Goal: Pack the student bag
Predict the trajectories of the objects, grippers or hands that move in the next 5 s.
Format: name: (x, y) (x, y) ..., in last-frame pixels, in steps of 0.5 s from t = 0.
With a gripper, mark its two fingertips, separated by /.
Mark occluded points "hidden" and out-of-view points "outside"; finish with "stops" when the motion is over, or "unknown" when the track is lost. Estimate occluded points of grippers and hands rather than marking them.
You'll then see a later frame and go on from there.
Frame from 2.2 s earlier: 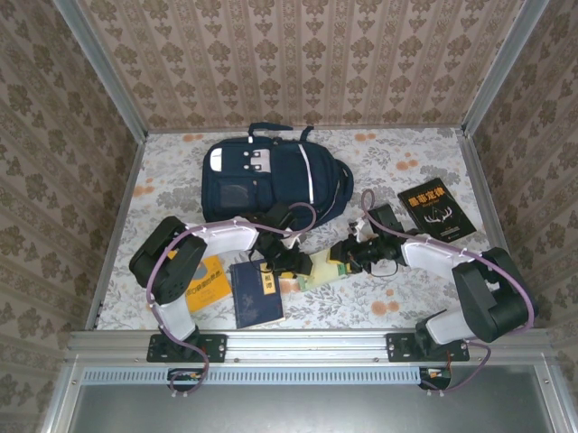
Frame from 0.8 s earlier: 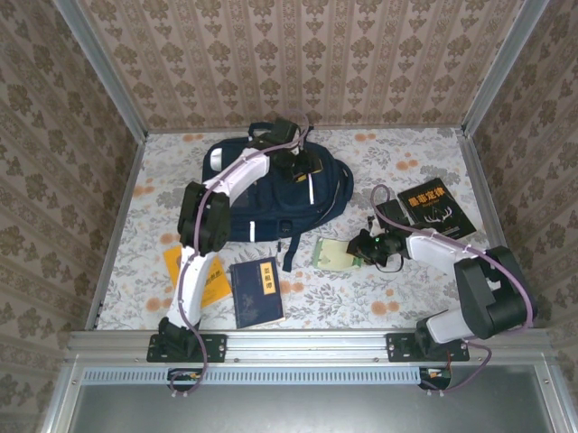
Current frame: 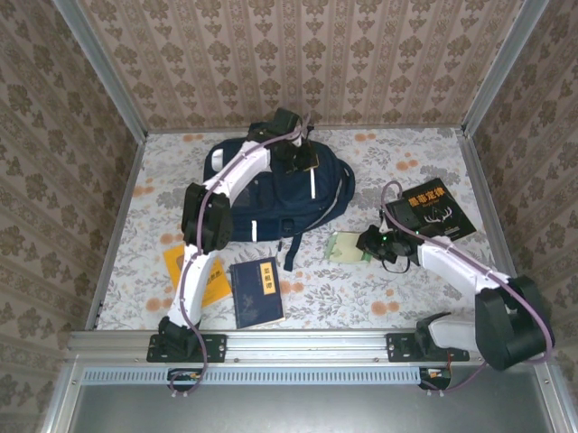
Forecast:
navy backpack: (274, 188) (283, 184) (301, 183) (308, 185) (310, 184) (307, 182) (295, 180) (291, 185) stops
small light green book: (350, 248) (388, 222) (390, 193) (363, 184) hidden hidden hidden hidden hidden hidden hidden
robot's left gripper: (315, 165)/(316, 165) (312, 147)/(312, 147) (317, 143)/(317, 143) (318, 143)/(318, 143) (318, 141)/(318, 141) (312, 136)/(312, 136) (307, 134)/(307, 133) (295, 138)/(306, 136) (243, 221)/(260, 218) (229, 300)/(249, 294) (237, 300)/(257, 294)
robot's right gripper: (360, 245)/(364, 248) (393, 226)/(398, 229) (407, 194)/(412, 197) (353, 180)/(356, 183) (308, 186)/(311, 189) (308, 178)/(324, 189) (358, 171)/(377, 182) (356, 188)/(377, 196) (315, 240)/(336, 237) (297, 269)/(318, 263) (297, 278)/(318, 273)

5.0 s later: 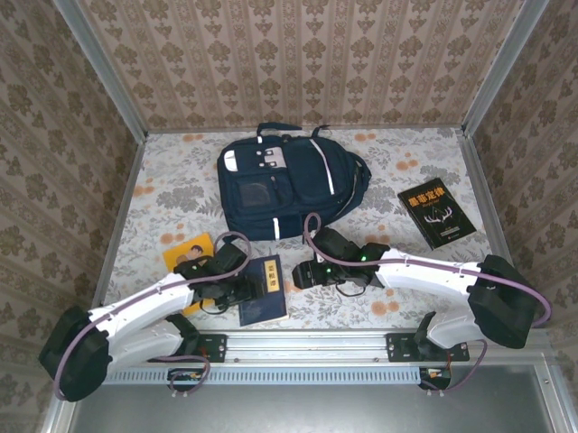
dark blue book with yellow label: (261, 290) (280, 281) (287, 277) (287, 276) (286, 275) (285, 274) (283, 275) (280, 274) (278, 273) (282, 265) (282, 255)
robot's left gripper: (238, 300)/(257, 294) (259, 286)/(278, 282) (260, 285)/(277, 283) (259, 291)/(268, 289) (262, 291)/(269, 289) (262, 290)/(270, 289) (262, 290)/(270, 288) (243, 278)/(258, 275) (242, 285)/(258, 280) (247, 269)/(262, 259) (256, 256)/(268, 244)
robot's right gripper: (297, 278)/(318, 273) (299, 276)/(317, 277) (301, 276)/(315, 280) (301, 275)/(310, 278) (301, 275)/(308, 278) (297, 272)/(303, 275) (288, 276)/(293, 280) (293, 277)/(294, 278) (291, 275)/(292, 275) (295, 259)/(295, 260) (295, 250)/(296, 251)

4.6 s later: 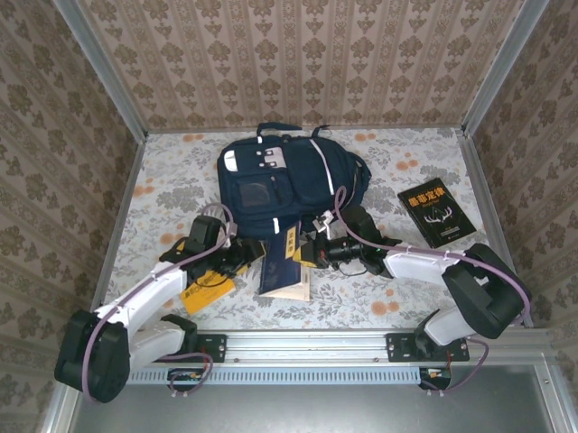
dark blue book with yellow label: (283, 263) (282, 253) (280, 238) (274, 225) (268, 197) (277, 179) (284, 175) (292, 171) (295, 181) (299, 191) (302, 197)
robot's left gripper: (250, 264)/(264, 253) (258, 252)/(268, 241) (265, 235)/(268, 229) (259, 222)/(260, 221) (250, 194)/(251, 192) (257, 172)/(257, 171) (258, 174)/(258, 172) (241, 184)/(249, 168) (252, 191)/(261, 177) (270, 188)/(271, 185) (269, 191)/(269, 189)
robot's right gripper: (295, 258)/(295, 258) (295, 250)/(296, 250) (300, 242)/(300, 243) (302, 231)/(309, 237) (302, 207)/(314, 225) (289, 193)/(296, 215) (287, 178)/(288, 184) (303, 177)/(304, 179) (315, 191)/(315, 192) (315, 197)/(315, 199) (318, 191)/(318, 201)

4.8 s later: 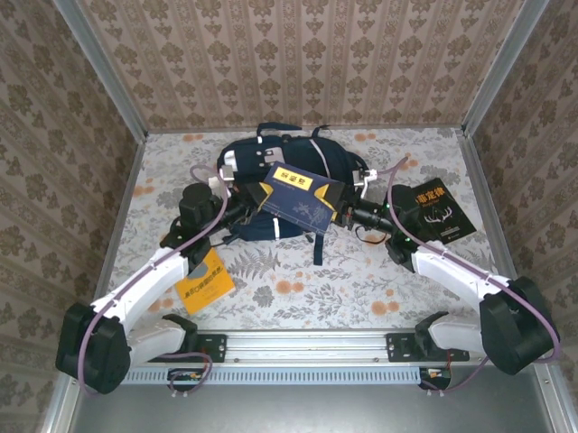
dark blue book with yellow label: (301, 198) (305, 195) (309, 193) (330, 193) (376, 196) (396, 200) (397, 203) (393, 205) (369, 201) (343, 196) hidden
robot's left gripper: (270, 191)/(270, 189) (267, 190)/(268, 189) (267, 190)/(267, 188) (267, 182)/(278, 172) (310, 162)/(324, 154) (326, 161)/(335, 154) (332, 160)/(332, 160) (322, 155)/(322, 154) (301, 155)/(301, 155) (293, 145)/(293, 145) (297, 140)/(297, 140)
robot's right gripper: (316, 192)/(317, 201) (316, 191)/(316, 201) (316, 197)/(317, 198) (357, 186)/(358, 188) (404, 196)/(405, 198) (400, 205)/(402, 207) (396, 210)/(398, 212) (408, 209)/(411, 210) (392, 205)/(394, 206) (352, 195)/(353, 196) (317, 187)/(318, 188)

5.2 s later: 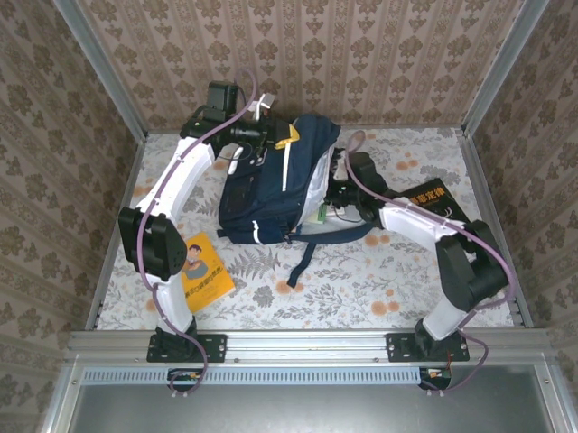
navy backpack: (291, 186) (290, 188) (289, 191) (288, 193) (287, 198) stops
robot's left gripper: (298, 137)/(298, 137) (298, 136)/(298, 136) (292, 135)/(292, 135) (313, 157)/(316, 154) (266, 160)/(280, 156) (175, 259)/(190, 238) (171, 290)/(182, 267) (175, 290)/(183, 270) stops
robot's right gripper: (304, 186)/(305, 187) (286, 179)/(303, 189) (313, 176)/(332, 186) (359, 183)/(382, 195) (337, 197)/(360, 202) (230, 248)/(251, 238) (214, 274)/(234, 264) (213, 274)/(225, 268) (209, 273)/(223, 270) (217, 273)/(228, 269) (217, 271)/(224, 270)

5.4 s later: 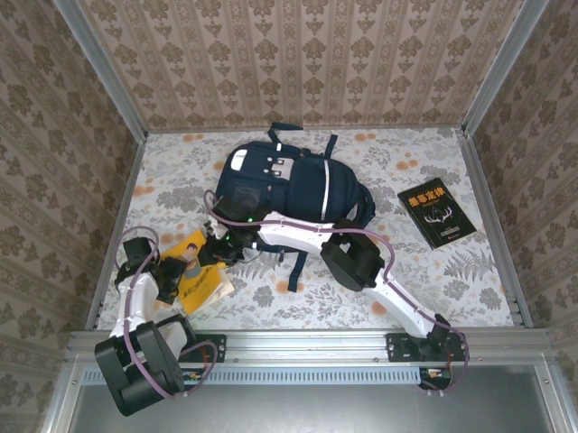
yellow book with cartoon figure: (194, 272) (204, 272) (232, 272) (255, 251) (274, 209) (277, 189) (277, 186) (278, 185) (278, 185) (270, 183) (262, 181)
robot's left gripper: (176, 291)/(184, 270) (177, 281)/(186, 259) (163, 264)/(176, 242) (189, 244)/(205, 227) (228, 205)/(244, 196) (248, 188)/(261, 178) (259, 189)/(268, 177) (267, 181)/(269, 176) (271, 184)/(272, 181) (260, 178)/(261, 176) (250, 180)/(251, 177)
robot's right gripper: (201, 267)/(211, 268) (218, 266)/(219, 266) (246, 269)/(248, 269) (277, 247)/(278, 246) (290, 210)/(291, 210) (291, 189)/(292, 190) (292, 181)/(292, 182) (295, 186)/(295, 187) (298, 190)/(310, 200) (296, 193)/(305, 212) (275, 188)/(279, 208)

